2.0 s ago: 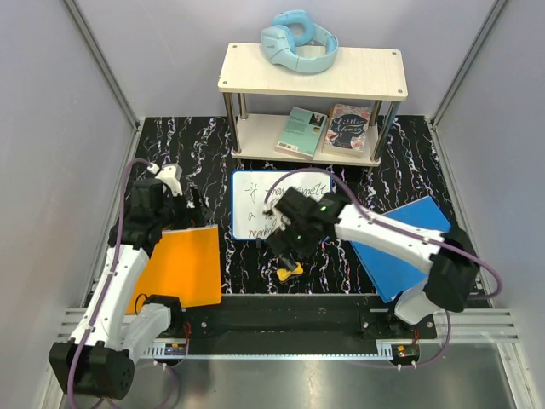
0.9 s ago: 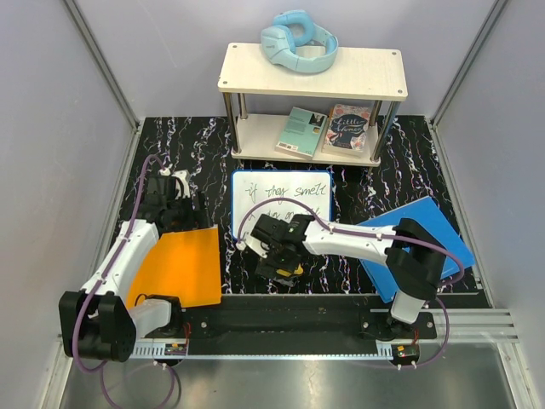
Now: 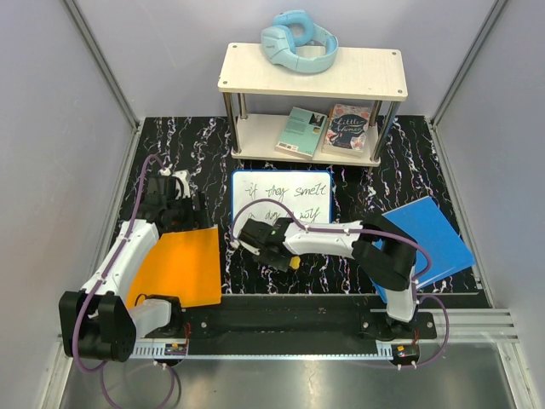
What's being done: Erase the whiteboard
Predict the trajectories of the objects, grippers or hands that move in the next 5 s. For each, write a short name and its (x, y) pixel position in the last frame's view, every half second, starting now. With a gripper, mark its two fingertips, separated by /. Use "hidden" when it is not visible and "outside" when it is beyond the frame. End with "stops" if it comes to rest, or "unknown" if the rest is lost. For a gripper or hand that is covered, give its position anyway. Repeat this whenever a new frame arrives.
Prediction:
yellow bone-shaped eraser: (288, 261) (285, 255) (292, 210) (295, 196) (296, 194) (279, 193) (251, 208) (273, 200) (311, 187) (325, 186) (319, 186)
robot's left gripper: (185, 226)/(212, 223) (186, 226)/(213, 223) (214, 187)/(234, 185) (234, 174)/(244, 174) (241, 173)/(243, 173) (241, 174)/(243, 174) (241, 174)/(243, 175) (244, 175)/(247, 175) stops
robot's right gripper: (284, 265)/(287, 258) (280, 256)/(283, 250) (287, 200)/(293, 198) (292, 192)/(299, 191) (293, 191)/(299, 190) (280, 190)/(287, 189) (236, 196)/(242, 194) (268, 184)/(274, 183) (314, 184)/(320, 184) (332, 185)/(338, 184) (310, 185)/(316, 184)

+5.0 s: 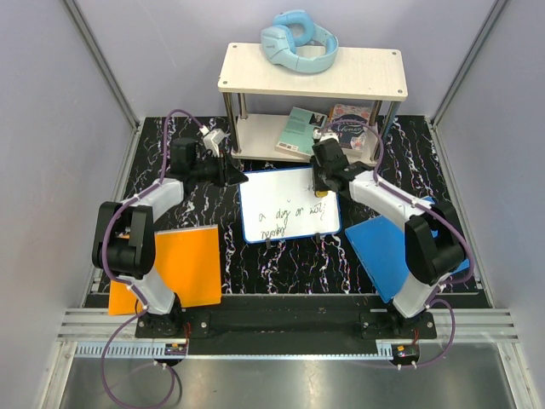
blue-framed whiteboard: (290, 204) (291, 204) (291, 204) (291, 204) (291, 204) (290, 204) (293, 202) stops
yellow bone-shaped eraser: (321, 186) (304, 186) (328, 188) (327, 202) (316, 206) (260, 205) (263, 211) (285, 212) (304, 212) (292, 218) (280, 223)
robot's right gripper: (315, 184)/(321, 184) (299, 183)/(304, 182) (326, 184)/(332, 183) (322, 200)/(328, 198) (314, 206)/(320, 204) (255, 202)/(260, 199) (246, 220)/(251, 216) (273, 219)/(279, 217) (312, 206)/(318, 205) (310, 208)/(316, 207) (285, 220)/(290, 217)

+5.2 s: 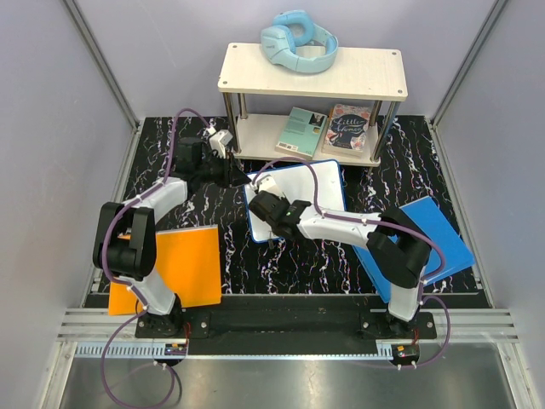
yellow bone-shaped eraser: (274, 226) (275, 226) (283, 223) (308, 215) (330, 209) hidden hidden hidden hidden hidden hidden
robot's left gripper: (248, 179)/(251, 180) (258, 192)/(260, 192) (259, 192)/(260, 192) (262, 192)/(263, 192) (263, 192)/(264, 193) (264, 192)/(264, 193) (264, 193)/(265, 193) (264, 193)/(265, 193) (263, 193)/(264, 193) stops
robot's right gripper: (284, 220)/(289, 217) (284, 220)/(289, 216) (287, 218)/(292, 216) (301, 210)/(307, 209) (339, 197)/(345, 197) (329, 210)/(335, 209) (330, 183)/(335, 183) (331, 199)/(336, 198) (310, 211)/(315, 209) (294, 216)/(299, 213) (281, 223)/(286, 220)

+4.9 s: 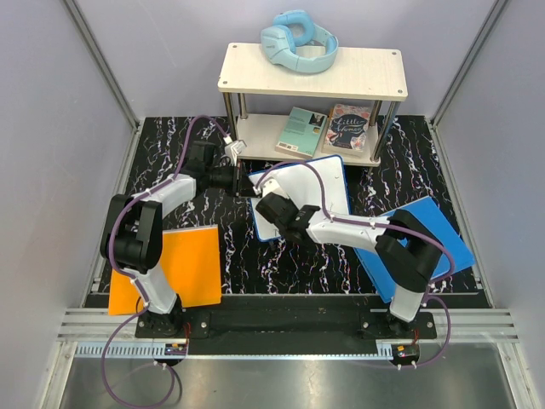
robot's right gripper: (288, 219)/(293, 216) (269, 232)/(272, 228) (284, 226)/(289, 224) (295, 208)/(300, 207) (286, 211)/(291, 210) (298, 220)/(302, 218) (275, 224)/(280, 221) (298, 219)/(303, 217) (284, 217)/(289, 215) (267, 215)/(272, 213) (261, 226)/(266, 223)

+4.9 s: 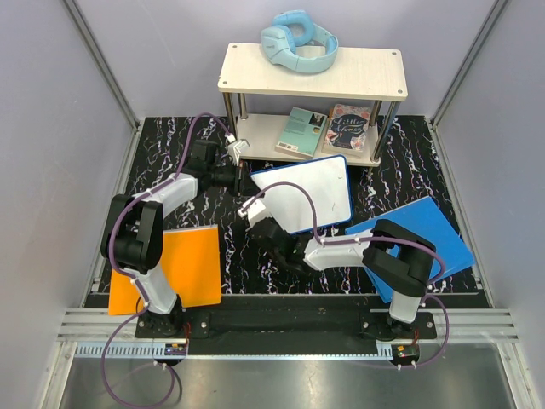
robot's right gripper: (260, 226)/(265, 223) (267, 224)/(272, 222) (281, 222)/(286, 220) (278, 222)/(282, 220) (277, 226)/(282, 223) (275, 227)/(280, 224) (277, 227)/(282, 225) (299, 225)/(304, 223) (289, 217)/(294, 215) (305, 225)/(310, 223) (306, 254)/(311, 251)

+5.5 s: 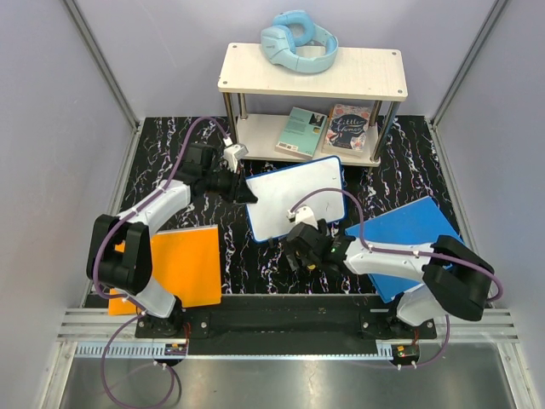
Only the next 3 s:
blue-framed whiteboard: (295, 199) (287, 197) (285, 197) (285, 197) (285, 197) (281, 198) (278, 199)
robot's left gripper: (252, 198)/(255, 199) (234, 194)/(246, 199) (229, 193)/(245, 199) (218, 192)/(241, 200) (219, 189)/(241, 197) (214, 186)/(238, 193) (204, 180)/(231, 184)
robot's right gripper: (293, 256)/(317, 245) (321, 208)/(349, 208) (315, 201)/(341, 201) (321, 220)/(336, 219) (325, 221)/(326, 221) (309, 231)/(309, 231) (308, 226)/(329, 223)

